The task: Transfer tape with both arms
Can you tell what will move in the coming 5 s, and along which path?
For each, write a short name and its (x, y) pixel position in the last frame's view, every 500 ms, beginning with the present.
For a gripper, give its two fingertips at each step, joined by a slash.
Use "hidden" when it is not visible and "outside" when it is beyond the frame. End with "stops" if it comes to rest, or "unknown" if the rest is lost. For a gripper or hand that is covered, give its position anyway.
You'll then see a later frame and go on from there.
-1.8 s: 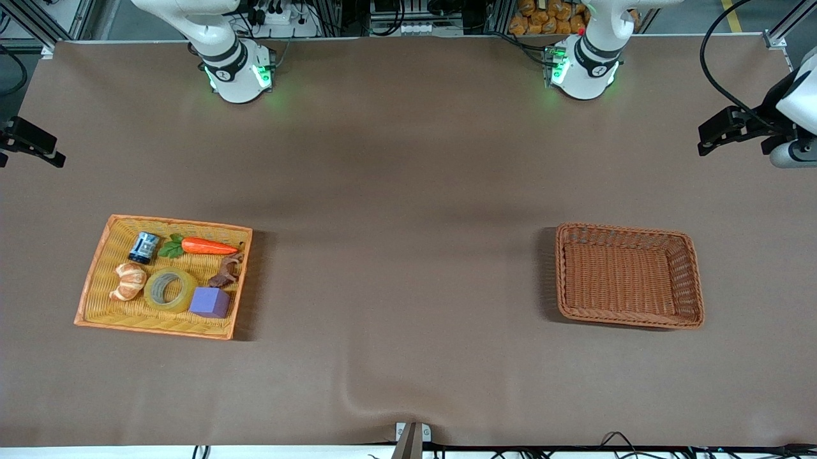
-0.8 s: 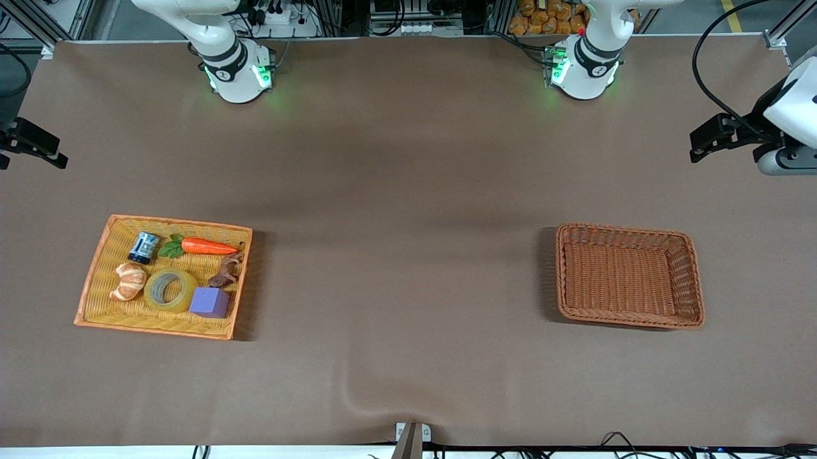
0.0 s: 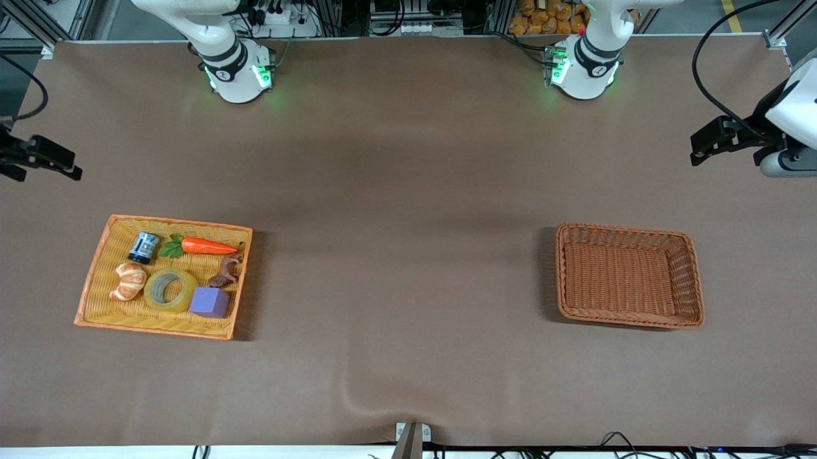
yellow tape roll: (170, 291) (170, 291) (170, 291) (170, 291) (170, 291) (170, 291) (163, 293) (161, 288) (209, 276) (298, 262) (382, 251)
robot's left gripper: (695, 162)/(753, 161) (694, 162)/(751, 161) (672, 168)/(729, 170) (636, 188)/(690, 194) (578, 212)/(626, 222) (554, 215)/(600, 226) (515, 211)/(562, 218) (526, 216)/(574, 222) (532, 220)/(579, 225) (557, 231)/(604, 232) (551, 237)/(596, 238)
robot's right gripper: (27, 178)/(79, 176) (71, 233)/(116, 232) (111, 269)/(149, 269) (130, 283)/(164, 284) (136, 287)/(168, 288) (150, 288)/(158, 288) (139, 293)/(147, 292) (115, 292)/(124, 291) (173, 280)/(182, 278) (285, 258)/(294, 257) (362, 250)/(370, 249)

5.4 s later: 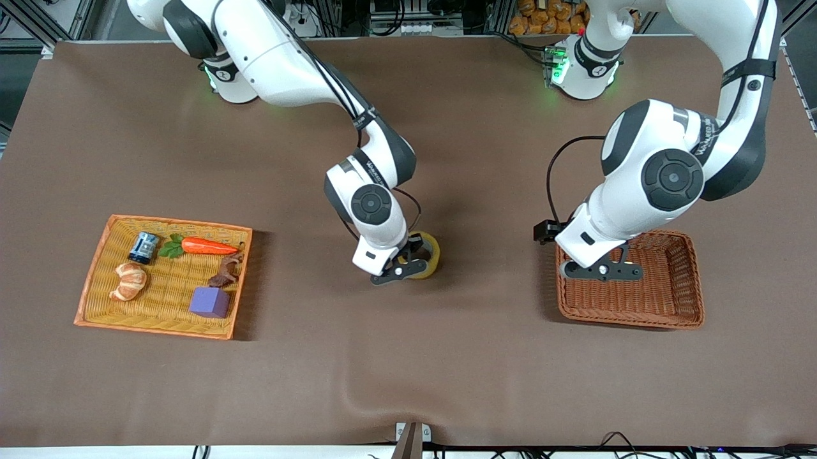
yellow tape roll: (417, 255) (417, 258) (417, 259) (417, 259) (417, 259) (444, 269) (524, 267) (599, 261) (609, 266) (617, 270) (617, 270)
robot's left gripper: (543, 240)/(587, 242) (525, 243)/(565, 245) (465, 255)/(502, 253) (425, 259)/(459, 257) (425, 259)/(447, 258) (447, 269)/(455, 269) (549, 268)/(558, 268) (629, 263)/(637, 265) (626, 276)/(645, 282) (655, 257)/(698, 269) (684, 210)/(738, 214)
robot's right gripper: (394, 258)/(404, 254) (388, 256)/(421, 244) (268, 285)/(307, 269) (119, 269)/(160, 255) (65, 228)/(108, 215) (53, 214)/(99, 205) (46, 187)/(95, 183) (48, 182)/(96, 179) stops

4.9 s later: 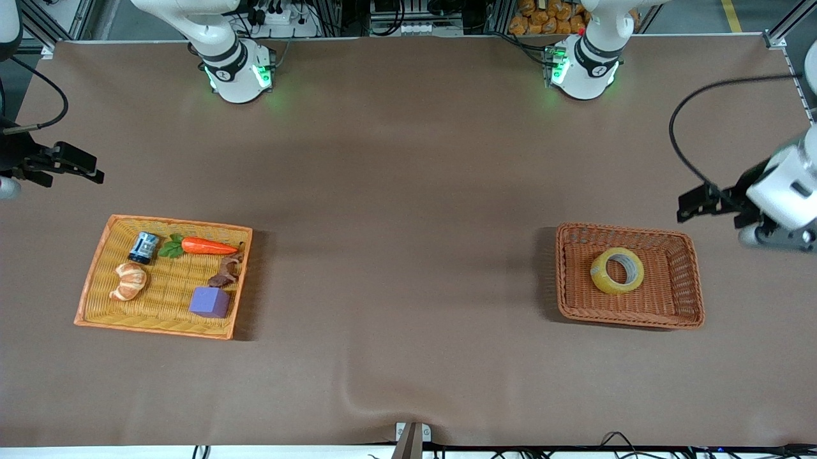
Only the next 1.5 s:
robot's left gripper: (681, 219)/(733, 224) (690, 175)/(748, 178) (690, 166)/(747, 168) (697, 164)/(755, 166)

